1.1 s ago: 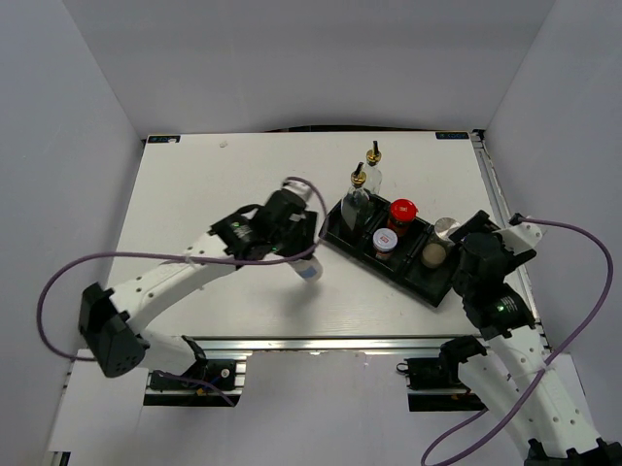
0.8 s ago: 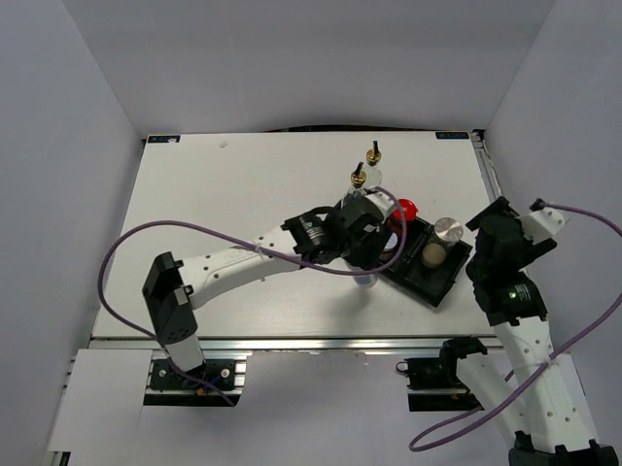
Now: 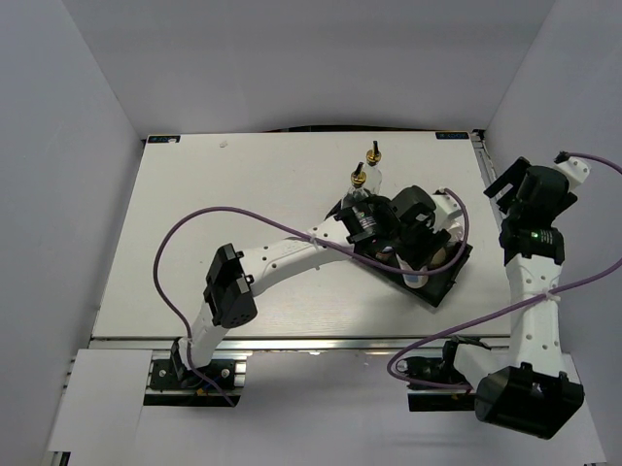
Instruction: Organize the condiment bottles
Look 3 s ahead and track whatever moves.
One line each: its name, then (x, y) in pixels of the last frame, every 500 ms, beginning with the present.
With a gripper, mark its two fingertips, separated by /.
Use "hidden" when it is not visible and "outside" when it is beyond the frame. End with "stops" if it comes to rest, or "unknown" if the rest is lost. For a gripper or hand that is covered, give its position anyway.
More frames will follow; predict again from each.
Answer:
white shaker with blue label: (417, 267) (428, 262) (429, 261) (430, 262) stops
robot's left gripper: (414, 241)/(429, 260) (424, 239)/(439, 257) (426, 239)/(441, 257) (425, 237)/(442, 256) (426, 225)/(449, 249) (417, 199)/(442, 225) (236, 152)/(273, 151)

